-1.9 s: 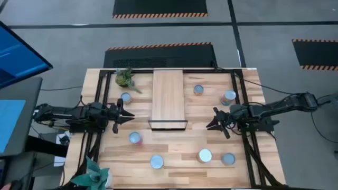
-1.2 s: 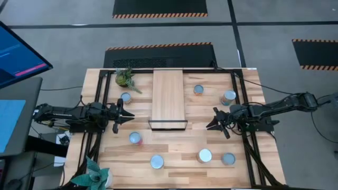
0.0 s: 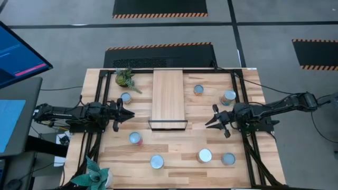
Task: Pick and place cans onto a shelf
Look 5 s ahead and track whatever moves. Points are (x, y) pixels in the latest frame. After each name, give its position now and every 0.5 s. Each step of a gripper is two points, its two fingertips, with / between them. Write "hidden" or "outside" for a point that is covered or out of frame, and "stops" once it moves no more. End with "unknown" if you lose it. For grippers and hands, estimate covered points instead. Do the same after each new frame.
small can with silver lid: (126, 98) (126, 98) (126, 98) (126, 98) (126, 98) (126, 98) (126, 98) (126, 98) (126, 98) (126, 98) (131, 93)
robot's left gripper: (135, 114)/(135, 116) (131, 97)/(131, 98) (122, 86)/(123, 88) (118, 77)/(120, 79) (127, 85)/(129, 87) (129, 93)/(133, 96) (127, 96)/(132, 99) (128, 97)/(132, 100) (128, 99)/(132, 101) (129, 101)/(130, 101) (138, 94)/(138, 94)
robot's right gripper: (206, 127)/(205, 124) (213, 105)/(212, 102) (204, 87)/(205, 84) (204, 74)/(206, 72) (208, 73)/(211, 71) (209, 77)/(211, 75) stops

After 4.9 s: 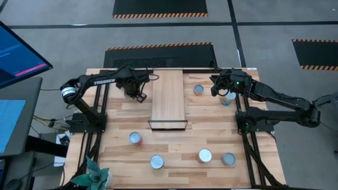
small can with silver lid: (129, 94) (141, 89) hidden (157, 106) stops
robot's left gripper: (134, 96)/(134, 96) (152, 93)/(152, 93) (159, 103)/(159, 103) (159, 109)/(159, 109) (162, 106)/(163, 108) (154, 83)/(155, 86) (139, 84)/(140, 87) (138, 82)/(140, 85) (141, 81)/(143, 84) (143, 84)/(145, 87) (144, 84)/(146, 87)
robot's right gripper: (209, 77)/(212, 75) (212, 78)/(214, 76) (211, 80)/(213, 78) (211, 82)/(213, 80) (211, 82)/(213, 81) (209, 74)/(211, 72) (207, 66)/(210, 64) (221, 72)/(224, 71) (226, 83)/(229, 82) (225, 92)/(228, 91) (222, 97)/(229, 95)

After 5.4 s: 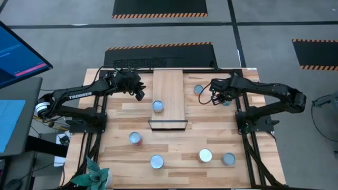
tall can with teal and red label: (228, 98) (224, 97) (212, 87) (191, 68) (178, 68) (174, 75) (175, 76) (175, 76) (175, 77) (174, 77) (172, 78)
robot's right gripper: (221, 100)/(227, 98) (224, 98)/(225, 98) (213, 84)/(213, 84) (195, 66)/(195, 66) (179, 66)/(179, 66) (175, 75)/(175, 75) (176, 74)/(176, 74) (175, 76)/(175, 76) (174, 78)/(175, 75) (182, 78)/(184, 74) (181, 79)/(183, 76)

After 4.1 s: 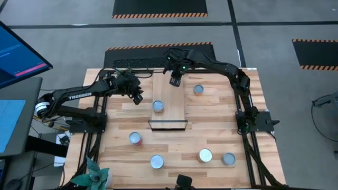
tall can with teal and red label: (175, 77) (173, 77) (172, 78) (170, 79) (170, 78) (170, 78) (170, 78) (166, 78) (163, 79) stops
robot's right gripper: (173, 77)/(175, 73) (183, 79)/(184, 76) (181, 78)/(182, 75) (175, 81)/(176, 78) (178, 74)/(179, 71) (173, 75)/(174, 72) (179, 75)/(181, 72) (172, 76)/(174, 73) (172, 79)/(173, 76) (163, 85)/(165, 82) (164, 80)/(165, 77)

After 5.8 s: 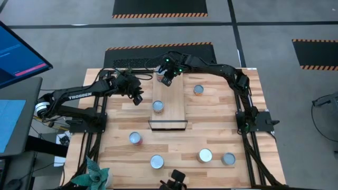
robot's right gripper: (164, 76)/(166, 73) (177, 82)/(179, 79) (202, 84)/(204, 81) (218, 119)/(220, 116) (211, 144)/(212, 140) (206, 153)/(207, 149) (205, 150)/(206, 147) (204, 152)/(205, 148) (204, 157)/(205, 153) (201, 156)/(202, 155) (208, 129)/(208, 129)

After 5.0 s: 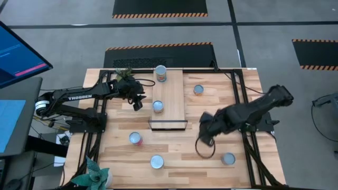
tall can with orange label: hidden hidden (183, 77) (178, 73) (175, 74) (174, 76) stops
robot's right gripper: (208, 129)/(208, 129) (201, 90)/(201, 90) (186, 76)/(186, 76) (185, 71)/(185, 71) (179, 71)/(179, 71) (179, 72)/(179, 71) (178, 68)/(180, 67) (181, 83)/(182, 82) (179, 85)/(181, 84) (178, 81)/(179, 80) (176, 84)/(177, 83)

